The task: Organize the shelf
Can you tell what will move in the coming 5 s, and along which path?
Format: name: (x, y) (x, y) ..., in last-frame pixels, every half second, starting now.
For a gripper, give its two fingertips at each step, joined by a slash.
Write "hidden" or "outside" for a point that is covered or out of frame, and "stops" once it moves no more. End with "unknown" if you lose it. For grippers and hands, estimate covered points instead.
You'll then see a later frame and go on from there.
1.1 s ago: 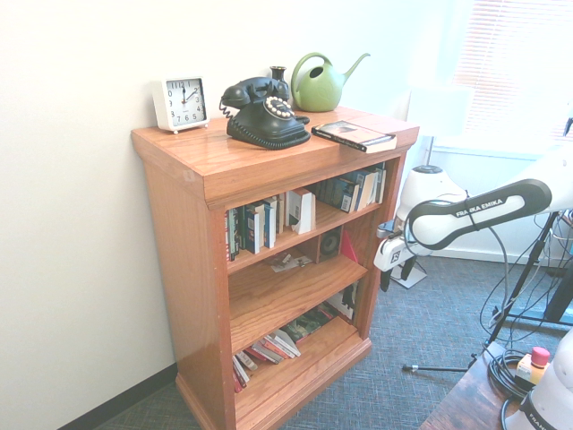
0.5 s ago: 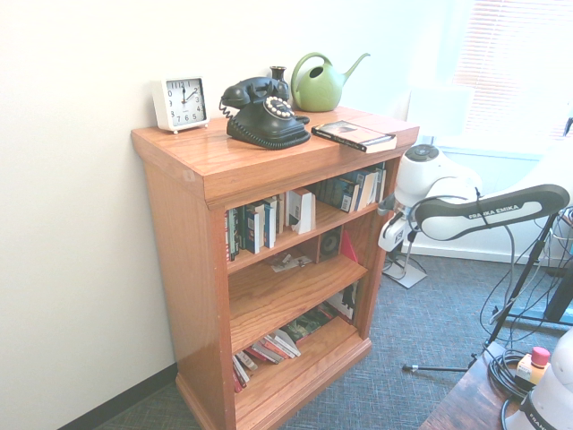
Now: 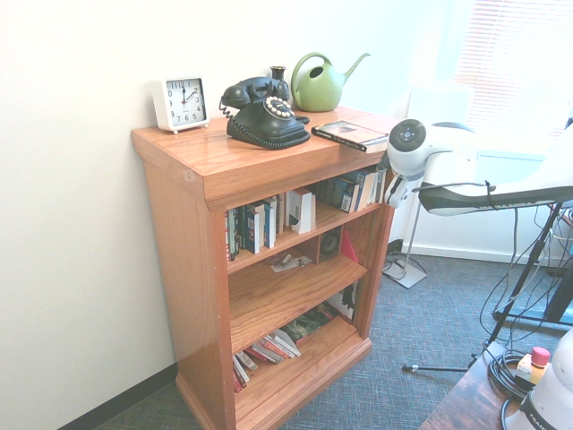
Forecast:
black paperback book: (354, 136) (354, 136) (354, 136) (354, 136) (354, 136) (354, 136) (358, 132) (375, 137) (404, 153) (408, 184) (385, 215)
robot gripper: (388, 206)/(403, 185) (380, 192)/(393, 167) (372, 176)/(381, 147) (364, 162)/(370, 128) (363, 158)/(368, 126) (363, 148)/(366, 134) (369, 141)/(371, 133) (387, 146)/(390, 140) (414, 163)/(418, 157) (417, 193)/(422, 188) (393, 224)/(398, 219)

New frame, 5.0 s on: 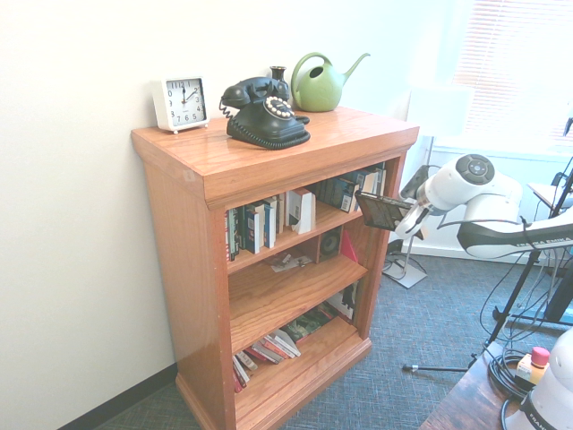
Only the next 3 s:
black paperback book: (388, 215) (362, 219) (339, 211) (324, 207) (320, 205) (316, 203) (313, 202)
robot gripper: (396, 224)/(401, 219) (369, 228)/(374, 222) (345, 220)/(350, 215) (328, 217)/(334, 212) (322, 215)/(331, 209) (315, 214)/(328, 206) (312, 213)/(326, 204)

